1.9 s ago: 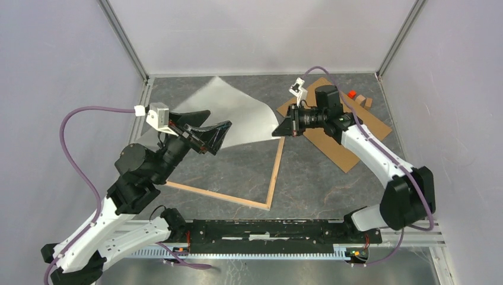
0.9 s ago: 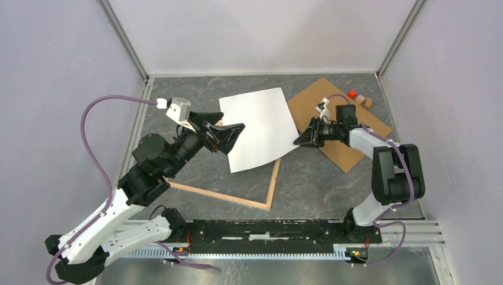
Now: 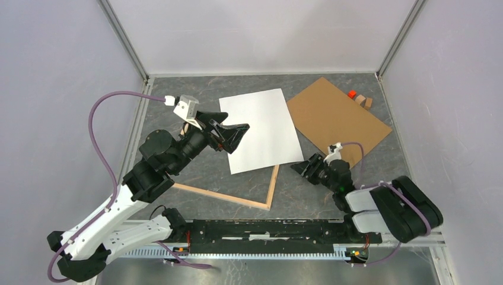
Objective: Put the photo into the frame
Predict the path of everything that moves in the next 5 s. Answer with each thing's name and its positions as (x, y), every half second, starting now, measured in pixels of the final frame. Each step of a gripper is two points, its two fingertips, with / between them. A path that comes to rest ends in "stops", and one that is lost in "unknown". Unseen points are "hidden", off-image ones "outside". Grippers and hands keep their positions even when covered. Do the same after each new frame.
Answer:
white photo sheet: (260, 131) (261, 131) (258, 134) (249, 149) (244, 167) (241, 168) (234, 161) (229, 158) stops
robot's right gripper: (291, 165)/(298, 170) (283, 155)/(285, 160) (292, 158)/(292, 158) (284, 161)/(284, 161) (293, 163)/(293, 163) (290, 155)/(290, 155) (278, 145)/(278, 145) (270, 144)/(270, 144) (269, 144)/(270, 144) (270, 143)/(275, 143) (282, 145)/(296, 141)

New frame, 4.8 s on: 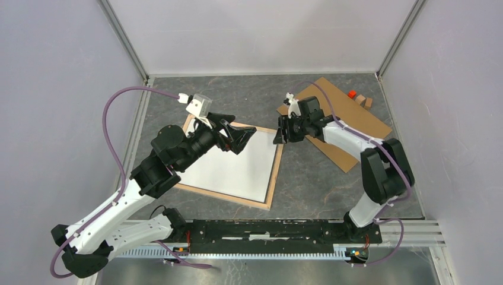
brown backing board: (335, 124) (335, 124) (335, 124) (331, 127) stops
robot's left gripper: (235, 116)/(255, 127) (235, 116)/(255, 127) (262, 126)/(281, 137) (288, 152)/(305, 149) (296, 166)/(313, 159) (299, 159)/(314, 151) (302, 150)/(316, 141) (309, 143)/(322, 134) (302, 157)/(318, 149) (300, 162)/(316, 154) (305, 156)/(321, 147)
robot's right gripper: (274, 142)/(283, 140) (318, 147)/(337, 147) (331, 145)/(349, 149) (317, 151)/(331, 155) (322, 152)/(337, 156) (326, 152)/(341, 155) (326, 153)/(340, 155) (320, 158)/(333, 160) (331, 144)/(347, 149) (357, 116)/(375, 122) (354, 128)/(372, 134)

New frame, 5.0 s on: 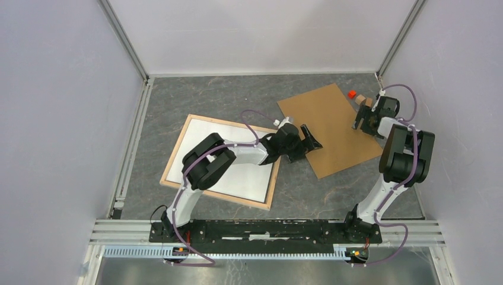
brown backing board: (329, 129) (323, 130) (319, 131) (320, 131) (325, 130) (327, 130) (316, 135) (304, 140) (299, 138) stops
robot's left gripper: (306, 156)/(321, 147) (304, 154)/(320, 146) (296, 151)/(313, 144) (292, 156)/(311, 149) (299, 148)/(317, 142) (298, 149)/(316, 143) (290, 155)/(305, 148) (277, 162)/(292, 154) (258, 145)/(272, 134) (268, 146)/(277, 138) (272, 141)/(274, 139)
robot's right gripper: (355, 128)/(372, 133) (352, 131)/(369, 136) (346, 134)/(362, 139) (346, 135)/(362, 140) (351, 135)/(367, 141) (350, 139)/(366, 145) (340, 144)/(356, 148) (329, 146)/(344, 148) stops

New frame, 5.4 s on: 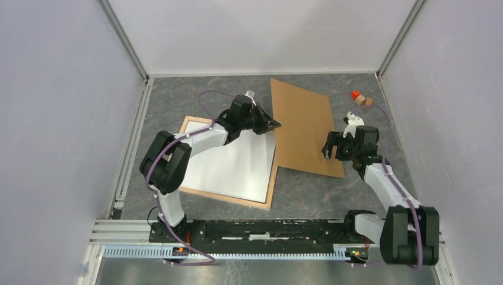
brown backing board: (305, 130) (297, 124) (294, 127) (294, 125) (302, 118) (328, 104) (332, 95) (305, 92) (265, 116) (234, 140) (228, 149)
robot's left gripper: (279, 124)/(279, 124) (274, 117)/(274, 117) (271, 117)/(271, 117) (272, 118)/(272, 118) (262, 117)/(274, 110) (220, 98)/(240, 97) (204, 104)/(226, 103) (204, 103)/(225, 103) (199, 103)/(220, 103) (202, 103)/(223, 103) (204, 103)/(225, 103)
robot's right gripper: (322, 150)/(340, 150) (286, 161)/(302, 144) (295, 166)/(309, 152) (296, 157)/(307, 148) (307, 145)/(307, 145) (331, 130)/(331, 130) (334, 116)/(334, 116) (321, 113)/(321, 113) (284, 125)/(284, 125) (270, 141)/(270, 141) (265, 146)/(265, 146)

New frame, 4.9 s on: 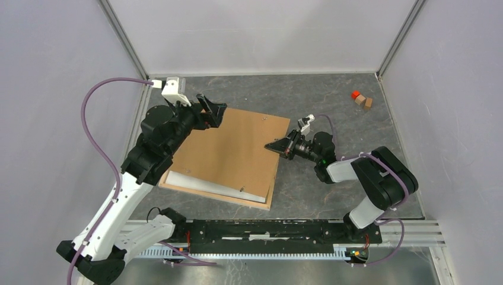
brown backing board: (228, 149) (226, 152) (224, 154) (223, 155) (222, 158) stops
robot's right gripper: (266, 146)/(266, 146) (263, 148)/(263, 148) (261, 148)/(261, 148) (259, 148)/(259, 148) (258, 152)/(258, 152) (257, 155)/(257, 155) (254, 154)/(261, 157) (260, 157)/(273, 154) (269, 168)/(282, 167) (269, 167)/(276, 166) (291, 164)/(298, 163)

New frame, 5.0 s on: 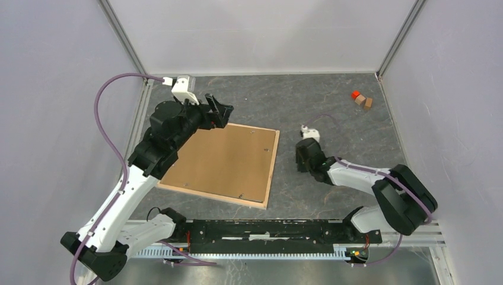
wooden picture frame: (220, 161) (220, 161) (220, 161) (221, 161) (242, 166) stops
brown backing board: (220, 161) (220, 161) (220, 161) (221, 161) (242, 166) stops
robot's left gripper: (211, 105)/(232, 106) (193, 117)/(215, 112) (157, 155)/(171, 140) (165, 159)/(178, 144) (186, 169)/(200, 154) (189, 168)/(203, 154) (189, 168)/(203, 153) (189, 170)/(202, 155) stops
robot's right gripper: (297, 163)/(304, 162) (295, 168)/(314, 162) (284, 166)/(300, 157) (283, 174)/(296, 169) (288, 175)/(303, 171) (290, 177)/(297, 175) (286, 180)/(292, 179) (283, 172)/(295, 169) (270, 201)/(278, 195) (267, 206)/(272, 202) (263, 202)/(269, 198)

